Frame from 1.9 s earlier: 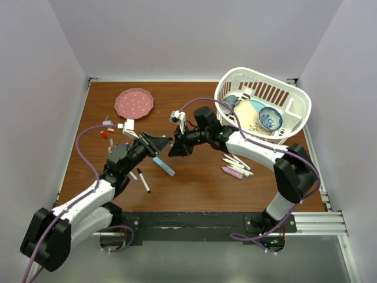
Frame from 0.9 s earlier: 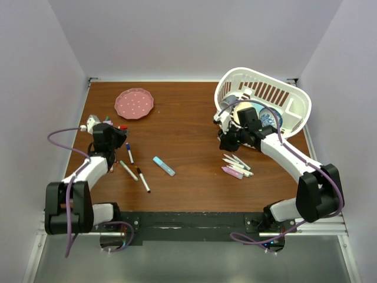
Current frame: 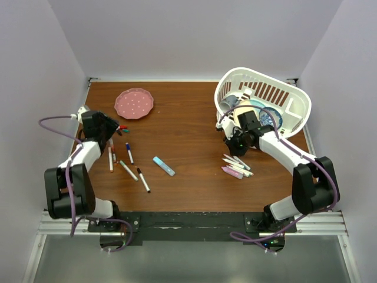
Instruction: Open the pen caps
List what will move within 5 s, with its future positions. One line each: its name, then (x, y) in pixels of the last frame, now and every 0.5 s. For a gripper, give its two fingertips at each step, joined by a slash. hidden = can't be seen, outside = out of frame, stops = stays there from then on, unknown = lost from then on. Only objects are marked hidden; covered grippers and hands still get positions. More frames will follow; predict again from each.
light blue highlighter: (164, 166) (164, 166) (164, 166) (164, 166) hidden hidden (173, 161) (184, 152) (187, 154) (190, 156) (194, 158)
light blue highlighter cap: (157, 160) (157, 160) (157, 160) (157, 160) hidden hidden (165, 156) (177, 147) (180, 149) (177, 144) (164, 126)
robot's left gripper: (111, 129)/(117, 122) (118, 122)/(130, 120) (126, 130)/(139, 130) (120, 136)/(136, 131) (114, 134)/(130, 129) (119, 145)/(131, 136) (133, 160)/(139, 149) (160, 160)/(165, 152) (178, 150)/(184, 143) (182, 146)/(184, 145) (190, 147)/(191, 146)
robot's right gripper: (232, 154)/(232, 153) (235, 161)/(237, 158) (236, 160)/(239, 155) (197, 169)/(198, 158) (173, 177)/(179, 164) (168, 173)/(173, 164) (182, 166)/(183, 164) (190, 160)/(191, 157) (192, 161)/(193, 158) (192, 160)/(193, 157) (190, 163)/(191, 160)

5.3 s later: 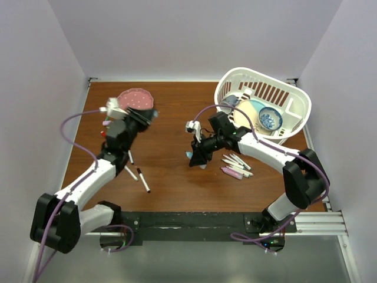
light blue highlighter: (196, 160) (216, 148) (222, 148) (229, 153) (237, 158) (238, 160) (238, 160) hidden hidden hidden (238, 160)
light blue highlighter cap: (154, 114) (129, 131) (121, 135) (121, 138) (120, 141) hidden hidden hidden (120, 141) stops
white marker with black tip: (143, 180) (143, 180) (143, 180) (143, 180) (143, 180) (143, 180) (143, 180) hidden hidden hidden (177, 151)
black marker cap: (138, 170) (138, 170) (138, 170) (138, 170) (138, 170) (138, 170) (138, 170) hidden hidden hidden (166, 146)
robot's left gripper: (153, 110)/(154, 109) (122, 127)/(123, 124) (119, 134)/(121, 132) (110, 125)/(117, 118) (114, 125)/(126, 122) (123, 128)/(136, 127) (120, 136)/(135, 131) (96, 146)/(111, 134) (88, 149)/(103, 135) (97, 147)/(112, 136) (143, 154)/(149, 148)
robot's right gripper: (189, 164)/(190, 162) (208, 153)/(209, 150) (215, 152)/(217, 149) (220, 154)/(222, 151) (232, 161)/(234, 158) (234, 163)/(238, 157) (206, 159)/(208, 149) (155, 191)/(160, 178) (146, 188)/(152, 177) (165, 175)/(165, 175) (187, 152)/(187, 152)

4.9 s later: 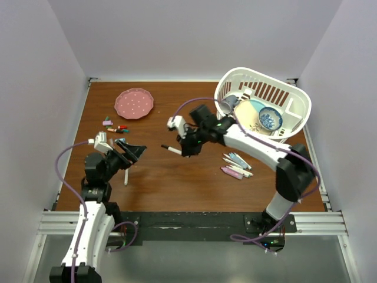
light blue highlighter cap: (120, 141) (120, 141) (120, 141) (120, 141) (120, 141) hidden (120, 141) (120, 140) (119, 133) (118, 130) hidden
white marker with black tip: (176, 151) (183, 152) (184, 151) (184, 149) (186, 151) (186, 152) (197, 150) (223, 148) hidden hidden (247, 158)
black marker cap: (165, 146) (173, 146) (174, 146) hidden hidden hidden hidden hidden (119, 136) (119, 136) hidden
robot's left gripper: (136, 153)/(145, 147) (163, 151)/(168, 147) (176, 141)/(180, 138) (179, 139)/(179, 139) (182, 140)/(183, 140) (180, 137)/(181, 137) (139, 101)/(140, 101) (124, 132)/(125, 131) (115, 136)/(118, 133) (114, 129)/(121, 121) (116, 124)/(128, 120)
robot's right gripper: (183, 155)/(183, 154) (191, 156)/(191, 155) (191, 155)/(191, 155) (191, 154)/(191, 153) (187, 159)/(189, 152) (185, 157)/(185, 156) (192, 160)/(192, 159) (223, 151)/(224, 149) (230, 158)/(231, 157) (232, 160)/(233, 158) (229, 160)/(233, 154)

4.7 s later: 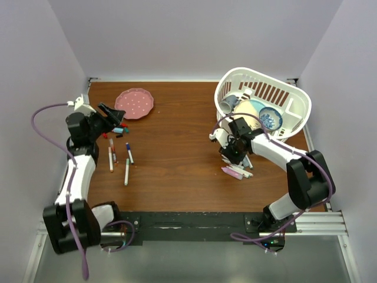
white marker with blue tip: (130, 153) (130, 153) (130, 153) (130, 153) (140, 152) (161, 152) (185, 152) (207, 152) (209, 155) (216, 157) (225, 157)
dark blue marker cap: (128, 146) (128, 146) (128, 146) (128, 146) (139, 145) (159, 144) (183, 144) (205, 144) (178, 117) (159, 100) hidden
robot's left gripper: (114, 118)/(124, 112) (123, 132)/(135, 129) (120, 146)/(129, 141) (125, 146)/(129, 144) (133, 145)/(134, 144) (182, 145)/(183, 144) (200, 145)/(201, 145) (204, 140)/(205, 140) (171, 90)/(171, 90) (137, 126)/(138, 125) (123, 146)/(124, 145)
robot's right gripper: (232, 162)/(234, 158) (211, 158)/(214, 148) (192, 165)/(193, 153) (204, 161)/(207, 148) (208, 168)/(211, 149) (204, 168)/(209, 155) (201, 162)/(207, 155) (204, 159)/(204, 159) (202, 161)/(203, 161) (216, 155)/(217, 154) (231, 161)/(231, 160)

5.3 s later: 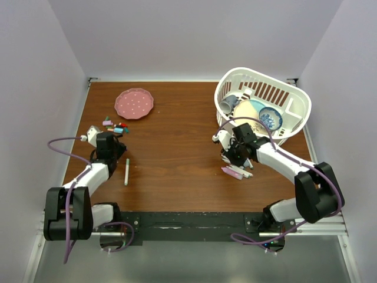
white marker with green tip: (127, 172) (127, 172) (127, 172) (127, 172) (137, 172) (166, 167) (196, 159) (199, 157) (199, 157) (199, 159) (199, 163)
light green marker cap: (127, 162) (127, 162) (127, 162) hidden hidden (164, 156) (194, 147) (195, 146) (194, 146) hidden hidden
robot's left gripper: (120, 147)/(122, 144) (115, 142)/(120, 135) (124, 162)/(130, 156) (121, 170)/(130, 165) (129, 174)/(131, 173) (170, 170)/(170, 170) (200, 160)/(200, 160) (200, 158)/(200, 158) (200, 156)/(200, 156) (196, 158)/(199, 156) (195, 150)/(197, 150)
robot's right gripper: (232, 163)/(233, 161) (231, 161)/(233, 157) (228, 163)/(232, 156) (227, 165)/(231, 157) (225, 165)/(229, 157) (209, 174)/(211, 162) (196, 166)/(201, 159) (196, 165)/(202, 160) (197, 166)/(201, 163) (200, 167)/(200, 167) (200, 171)/(200, 171)

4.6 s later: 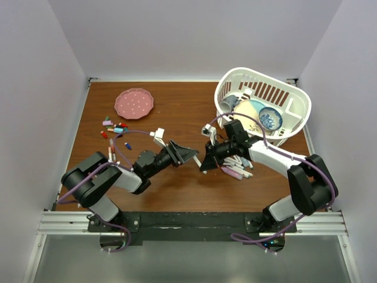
white marker with green tip: (199, 161) (199, 163) (205, 163) (207, 163) hidden hidden (227, 162) stops
robot's left gripper: (195, 153)/(198, 151) (196, 150)/(196, 150) (205, 151)/(205, 151) (153, 92)/(154, 91) (131, 120)/(131, 119) (126, 138)/(127, 138) (119, 140)/(124, 135) (108, 139)/(120, 130) (107, 141)/(112, 139) (109, 142)/(112, 141) (113, 137)/(115, 137)
robot's right gripper: (200, 169)/(200, 169) (201, 171)/(201, 171) (198, 173)/(199, 171) (198, 170)/(199, 169) (215, 160)/(216, 159) (225, 160)/(227, 159) (227, 162)/(229, 158) (225, 158)/(229, 152) (222, 157)/(226, 151) (221, 158)/(225, 152) (218, 161)/(221, 154)

